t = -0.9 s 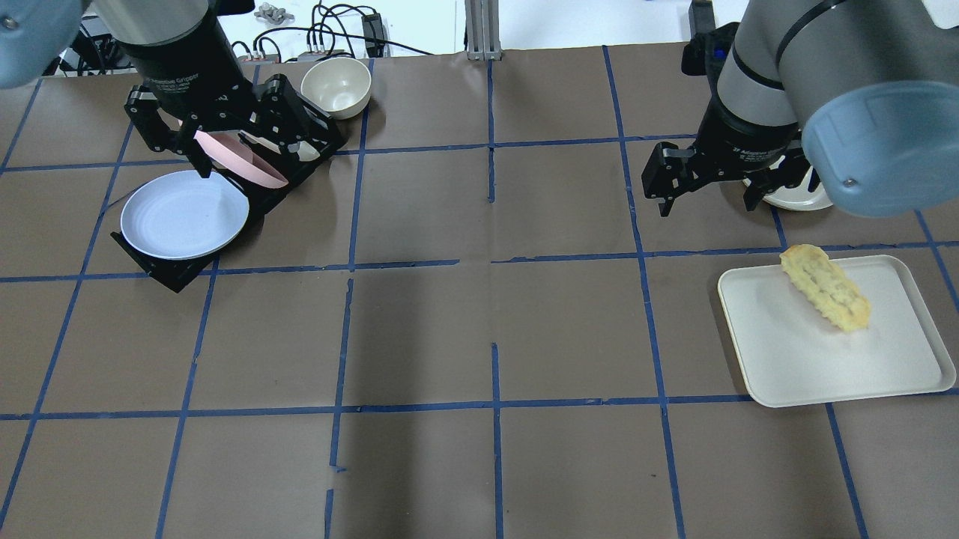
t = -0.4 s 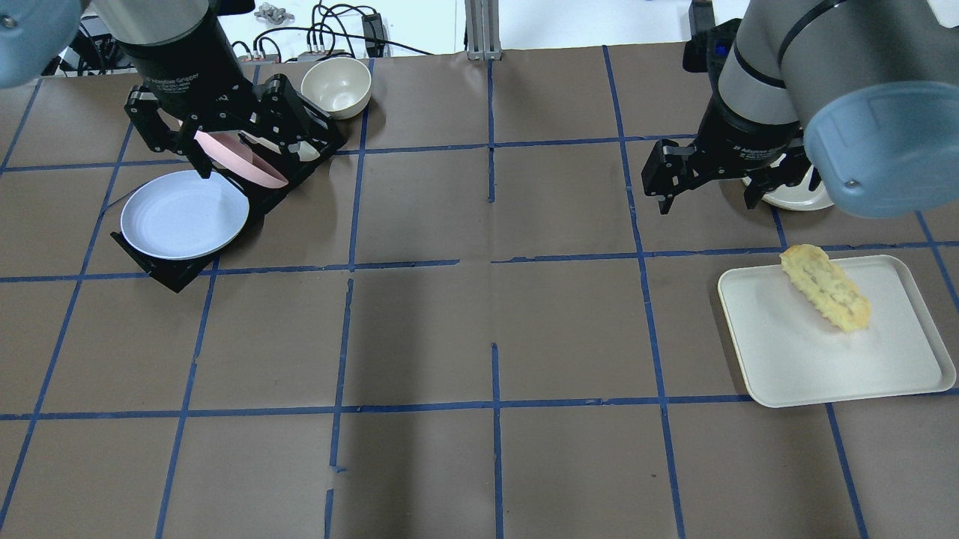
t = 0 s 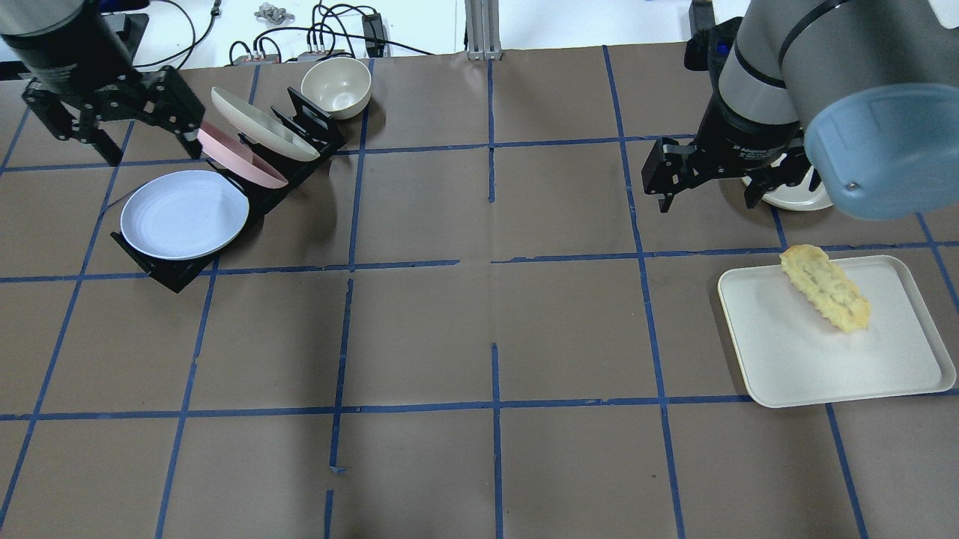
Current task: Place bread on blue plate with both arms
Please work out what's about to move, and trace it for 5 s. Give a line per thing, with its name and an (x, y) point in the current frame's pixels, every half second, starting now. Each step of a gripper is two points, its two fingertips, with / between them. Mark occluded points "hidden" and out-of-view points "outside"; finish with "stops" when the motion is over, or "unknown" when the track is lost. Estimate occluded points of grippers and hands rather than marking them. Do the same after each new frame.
blue plate: (184, 214) (184, 214) (184, 214) (184, 214) (181, 217) (174, 214) (167, 203) (196, 204) (304, 230) (407, 244) (465, 246)
robot's left gripper: (123, 160)/(197, 155) (37, 167)/(96, 164) (61, 199)/(105, 192) (105, 219)/(141, 211) (120, 223)/(142, 219) (125, 203)/(127, 202) (115, 185)/(117, 185) (135, 177)/(138, 176) (248, 208)/(251, 208) (364, 216)/(367, 216) (429, 217)/(432, 217)
robot's right gripper: (665, 205)/(744, 202) (665, 206)/(744, 203) (665, 206)/(744, 203) (665, 209)/(743, 205) (708, 232)/(776, 221) (762, 254)/(818, 237) (784, 262)/(829, 238) (794, 272)/(833, 246) (793, 279)/(827, 258) (802, 281)/(819, 271) (794, 272)/(806, 267)

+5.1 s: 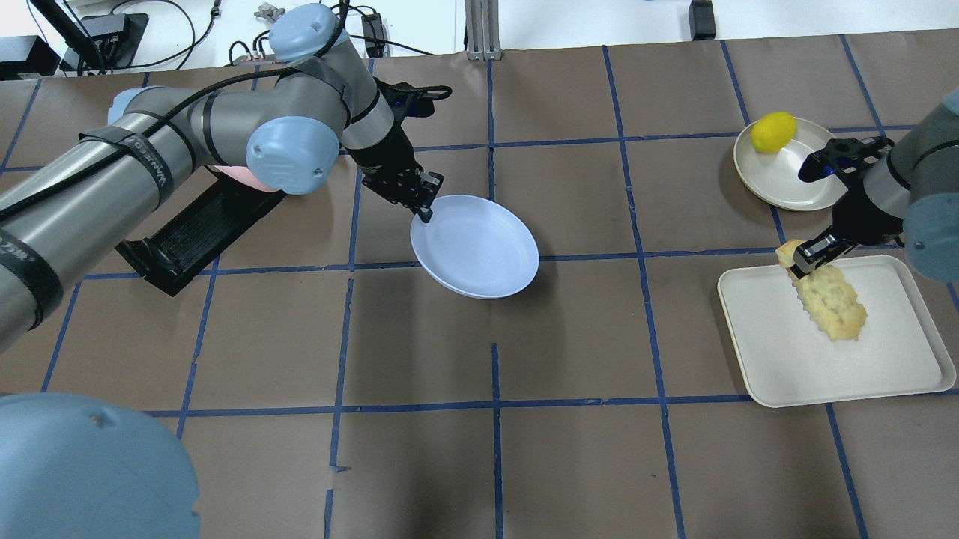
long yellow bread: (824, 292) (771, 298) (695, 285) (603, 257) (539, 246) (496, 246) (481, 250) stops
robot's left gripper: (438, 217)/(441, 217) (441, 216)/(450, 217) (341, 182)/(385, 186) (239, 182)/(305, 189) (211, 180)/(284, 184) (209, 183)/(284, 185) (209, 182)/(284, 183) (203, 175)/(280, 176) (190, 172)/(271, 169) (155, 177)/(243, 173) (183, 155)/(264, 149)
robot's right gripper: (786, 270)/(799, 265) (745, 270)/(760, 265) (690, 270)/(707, 266) (601, 236)/(618, 234) (489, 204)/(504, 204) (467, 218)/(482, 217) (474, 231)/(493, 230) (463, 219)/(514, 215) (507, 210)/(560, 198) (610, 226)/(672, 214) (646, 261)/(714, 251)

